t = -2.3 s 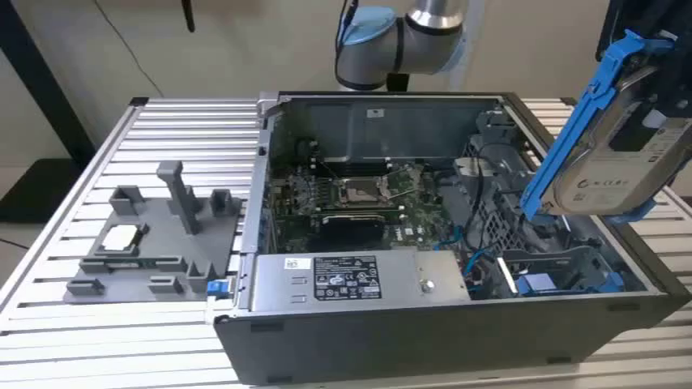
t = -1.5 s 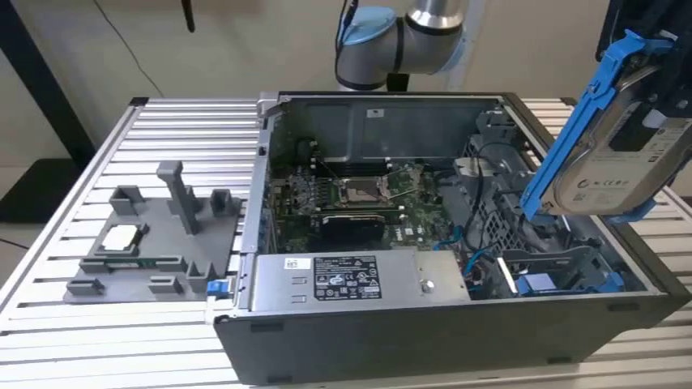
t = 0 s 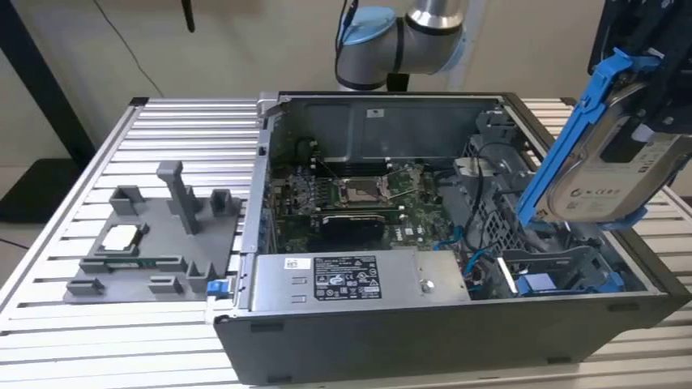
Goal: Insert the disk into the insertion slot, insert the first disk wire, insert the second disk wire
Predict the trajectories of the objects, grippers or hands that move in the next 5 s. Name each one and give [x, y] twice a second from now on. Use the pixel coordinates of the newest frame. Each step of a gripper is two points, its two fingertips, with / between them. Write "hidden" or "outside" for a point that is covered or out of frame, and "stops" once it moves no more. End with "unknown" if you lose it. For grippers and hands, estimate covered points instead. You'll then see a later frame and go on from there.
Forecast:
hard disk in blue caddy: [610, 149] [607, 155] [604, 160] [601, 165] [598, 170] [595, 173] [593, 177] [590, 181] [588, 185] [587, 189] [584, 194]
gripper: [594, 141]/[612, 159] [592, 147]/[608, 164] [589, 153]/[605, 170] [586, 157]/[602, 175] [583, 162]/[599, 179] [581, 165]/[597, 183] [579, 169]/[594, 186] [577, 173]/[592, 190] [575, 177]/[589, 194] [572, 181]/[587, 198] [570, 185]/[584, 203]

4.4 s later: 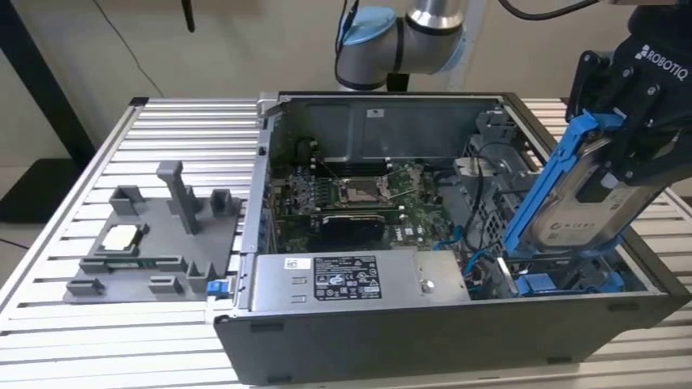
hard disk in blue caddy: [587, 188] [584, 193] [582, 197] [579, 202] [578, 206] [580, 209] [580, 213] [579, 217] [578, 222] [575, 227] [570, 234]
gripper: [573, 180]/[587, 197] [570, 184]/[584, 202] [568, 188]/[582, 206] [565, 193]/[579, 210] [563, 198]/[576, 215] [568, 199]/[581, 216] [570, 201]/[584, 219] [570, 203]/[583, 220] [567, 209]/[580, 226] [563, 215]/[575, 232] [559, 221]/[571, 238]

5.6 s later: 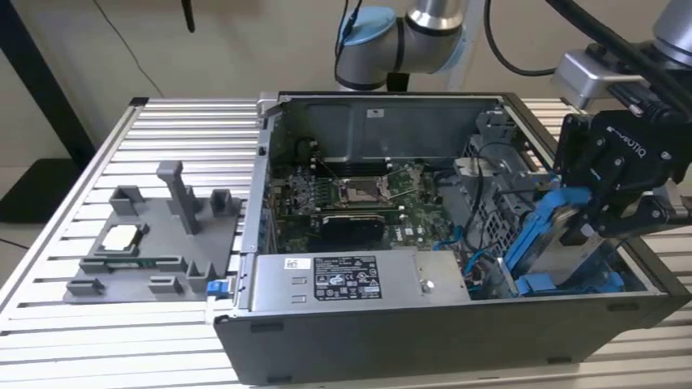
hard disk in blue caddy: [562, 244] [548, 268] [536, 287] stops
gripper: [556, 219]/[572, 242] [556, 214]/[576, 243] [561, 204]/[581, 233] [567, 190]/[589, 218] [570, 180]/[593, 209] [572, 171]/[595, 200] [569, 168]/[590, 197] [568, 171]/[589, 199] stops

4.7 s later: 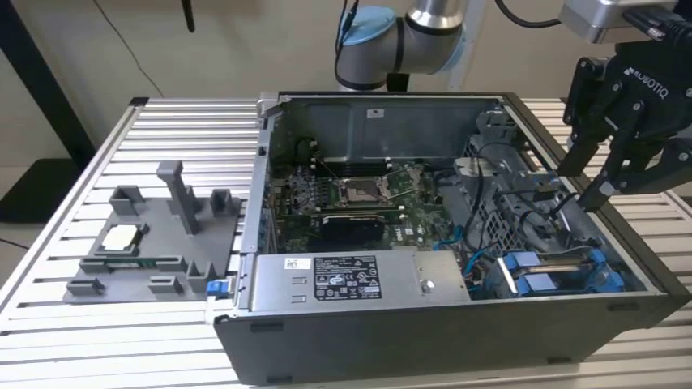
gripper: [568, 175]/[588, 203] [567, 175]/[588, 204] [565, 181]/[585, 209] [563, 185]/[582, 213] [561, 187]/[580, 215] [561, 188]/[580, 215] stops

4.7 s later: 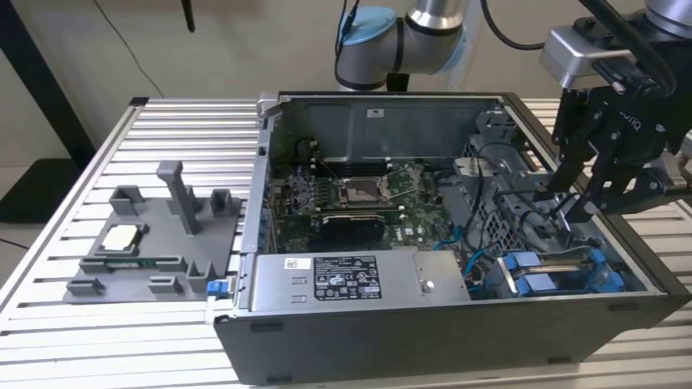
gripper: [557, 190]/[576, 218] [557, 191]/[576, 218] [556, 192]/[574, 219] [552, 187]/[569, 214] [543, 177]/[559, 203] [537, 170]/[552, 194] [535, 168]/[550, 193] [535, 168]/[550, 193] [533, 169]/[548, 193] [538, 175]/[553, 200] [536, 180]/[551, 206]

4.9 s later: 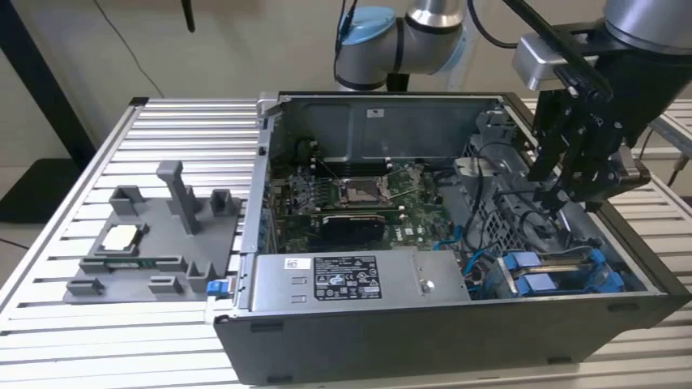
black disk wire with connector: [540, 196] [540, 196] [540, 196] [540, 196] [539, 196] [538, 197] [537, 200] [539, 206] [543, 215] [550, 223] [556, 227]
gripper: [537, 179]/[551, 205] [537, 183]/[548, 203] [540, 190]/[544, 197] [540, 190]/[544, 197] [540, 190]/[544, 197] [540, 192]/[543, 198] [538, 194]/[542, 201] [542, 204]/[546, 211] [549, 215]/[553, 223] [556, 222]/[560, 229] [565, 225]/[569, 233]

